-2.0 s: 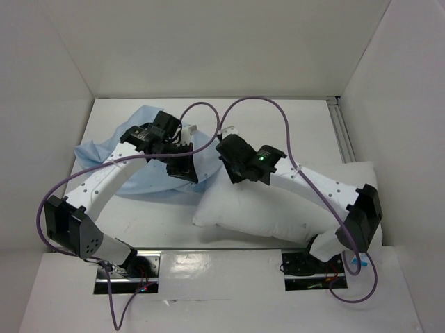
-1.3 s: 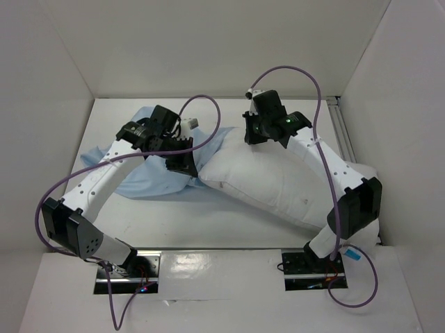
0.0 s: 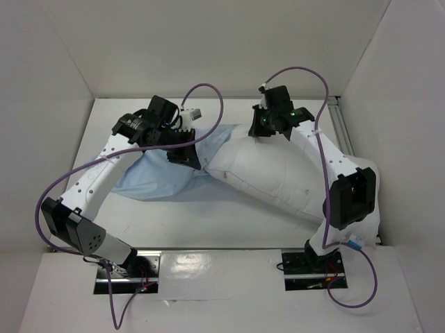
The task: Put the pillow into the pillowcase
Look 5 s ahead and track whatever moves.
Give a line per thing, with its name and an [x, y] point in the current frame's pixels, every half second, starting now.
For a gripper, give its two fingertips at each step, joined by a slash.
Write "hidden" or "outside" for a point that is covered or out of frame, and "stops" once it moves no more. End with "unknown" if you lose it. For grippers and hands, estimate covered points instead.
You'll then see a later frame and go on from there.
white pillow: [291, 180] [293, 179] [283, 176] [286, 182] [285, 182] [285, 182] [284, 183] [283, 182] stops
light blue pillowcase: [159, 161] [159, 160] [153, 164] [154, 171] [153, 170] [154, 168] stops
robot's left gripper: [200, 168]/[200, 168] [199, 170]/[199, 170] [203, 169]/[203, 169] [198, 153]/[211, 154] [199, 160]/[214, 160] [213, 142]/[213, 142] [222, 133]/[222, 133] [223, 133]/[223, 133] [220, 138]/[233, 136] [174, 138]/[193, 135] [175, 190]/[188, 181]
robot's right gripper: [251, 133]/[251, 133] [252, 130]/[252, 130] [233, 146]/[233, 146] [236, 154]/[236, 154] [236, 154]/[236, 154] [235, 155]/[235, 155] [234, 158]/[234, 158] [233, 147]/[233, 147] stops

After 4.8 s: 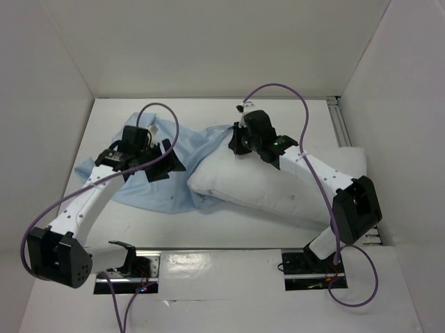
white pillow: [282, 179] [282, 178] [282, 178] [282, 178] [282, 177] [282, 175] [283, 172] stops
light blue pillowcase: [153, 165] [153, 165] [153, 165] [153, 165] [153, 163] [153, 161] [154, 157] [154, 155] [154, 155] [154, 155] [148, 155]
robot's left gripper: [169, 176]/[185, 168] [189, 196]/[198, 191] [194, 201]/[208, 194] [195, 200]/[206, 195] [197, 192]/[197, 192] [197, 185]/[197, 185] [189, 196]/[207, 189] [194, 183]/[211, 175] [200, 177]/[207, 173] [201, 176]/[201, 176] [203, 165]/[203, 165]
robot's right gripper: [230, 145]/[230, 145] [230, 144]/[230, 144] [229, 143]/[229, 143] [229, 144]/[229, 144] [229, 141]/[229, 141] [236, 128]/[236, 128] [237, 125]/[237, 125] [236, 127]/[236, 127] [236, 127]/[236, 127] [239, 125]/[239, 125] [241, 128]/[241, 128]

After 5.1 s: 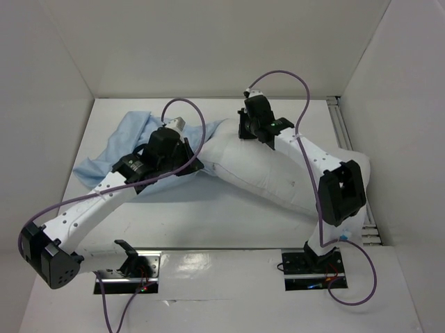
white pillow: [283, 172] [284, 179] [284, 179] [284, 179] [284, 181] [284, 182] [284, 182] [284, 182] [281, 182] stops
light blue pillowcase: [147, 155] [148, 168] [148, 168] [155, 160] [162, 163] [163, 168] [162, 169] [162, 169] [167, 164] [172, 160] [170, 158]
robot's left gripper: [203, 165]/[203, 165] [186, 162]/[203, 160] [194, 171]/[196, 171] [217, 128]/[217, 128] [229, 142]/[234, 142] [207, 121]/[223, 119] [220, 135]/[231, 135] [230, 129]/[230, 129] [247, 124]/[247, 124] [212, 113]/[231, 111] [192, 180]/[211, 181]
robot's right gripper: [240, 132]/[240, 132] [237, 151]/[237, 151] [237, 150]/[237, 150] [237, 149]/[237, 149] [234, 153]/[234, 153] [234, 153]/[234, 153] [234, 153]/[234, 153] [230, 154]/[230, 154] [220, 148]/[220, 148] [228, 145]/[252, 141] [242, 164]/[267, 160]

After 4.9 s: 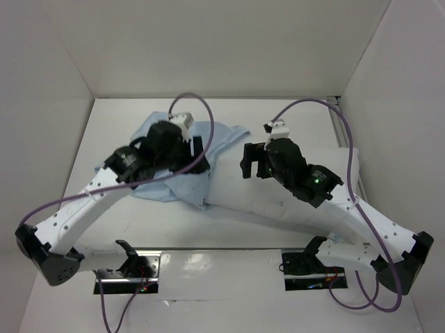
white pillow: [278, 182] [278, 182] [278, 182] [268, 154] [252, 149] [250, 152] [250, 153] [246, 151] [236, 148] stops
light blue pillowcase: [170, 158] [170, 158] [170, 158] [172, 144] [177, 154] [177, 161] [177, 160] [172, 156] [163, 145] [174, 132] [185, 120]
robot's left gripper: [191, 164]/[209, 165] [191, 204]/[210, 203] [198, 197]/[198, 197] [226, 145]/[226, 145] [226, 171]/[232, 172] [205, 125]/[217, 124] [214, 124]/[229, 123] [224, 126]/[224, 126] [257, 120]/[257, 120] [251, 131]/[269, 132] [180, 149]/[202, 152]
robot's right gripper: [242, 163]/[266, 159] [242, 176]/[267, 171] [248, 181]/[273, 176] [253, 133]/[253, 133] [237, 151]/[237, 151] [233, 143]/[253, 143] [311, 122]/[333, 135] [296, 150]/[297, 151] [272, 134]/[272, 134] [263, 176]/[263, 176] [273, 164]/[273, 164]

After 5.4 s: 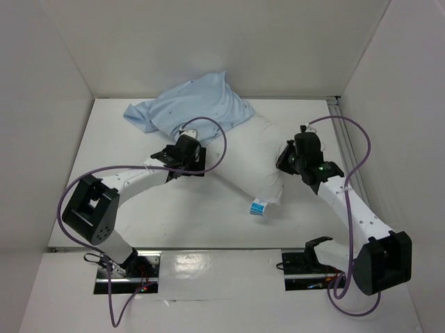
white pillow: [235, 144] [235, 143] [236, 142] [235, 141] [234, 141] [233, 141] [229, 154] [225, 167] [224, 171] [224, 171] [221, 169]
light blue pillowcase: [193, 110] [193, 110] [193, 110] [193, 109] [192, 109] [190, 111] [176, 132] [161, 154] [153, 161] [151, 162] [148, 162]
robot's left gripper: [178, 168]/[199, 169] [178, 154]/[196, 154] [183, 151]/[201, 153] [185, 151]/[200, 153] [186, 146]/[189, 147] [202, 146]/[202, 146] [233, 110]/[233, 110] [225, 176]/[239, 180] [224, 119]/[243, 125] [208, 129]/[227, 133] [205, 128]/[209, 128]
robot's right gripper: [276, 162]/[276, 162] [277, 160]/[277, 160] [278, 159]/[278, 159] [277, 159]/[277, 159] [277, 158]/[277, 158] [272, 155]/[272, 155] [272, 109]/[272, 109] [267, 173]/[267, 173] [271, 146]/[294, 153] [277, 149]/[297, 159] [268, 159]/[287, 168]

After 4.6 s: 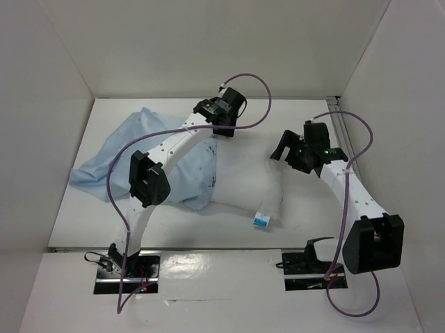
white pillow: [224, 171] [220, 169] [214, 168] [227, 148] [232, 145] [235, 146] [236, 146] [236, 146] [233, 127] [230, 109] [217, 121]
light blue pillowcase: [151, 162] [147, 162] [145, 158] [180, 135] [199, 123] [204, 121] [204, 121] [204, 121] [201, 116] [198, 112] [190, 122]
robot's left gripper: [207, 128]/[223, 132] [207, 127]/[207, 127] [221, 122]/[221, 122] [269, 110]/[269, 110] [261, 136]/[277, 139] [189, 147]/[211, 152] [190, 183]/[212, 188] [197, 170]/[214, 172] [208, 169]/[208, 169] [260, 119]/[260, 119] [259, 143]/[259, 143]
robot's right gripper: [272, 156]/[292, 166] [268, 159]/[286, 167] [253, 161]/[253, 161] [256, 131]/[256, 131] [268, 163]/[269, 163] [281, 144]/[300, 154] [283, 157]/[303, 166] [274, 175]/[293, 184] [260, 187]/[263, 188] [258, 107]/[258, 107] [257, 135]/[257, 135]

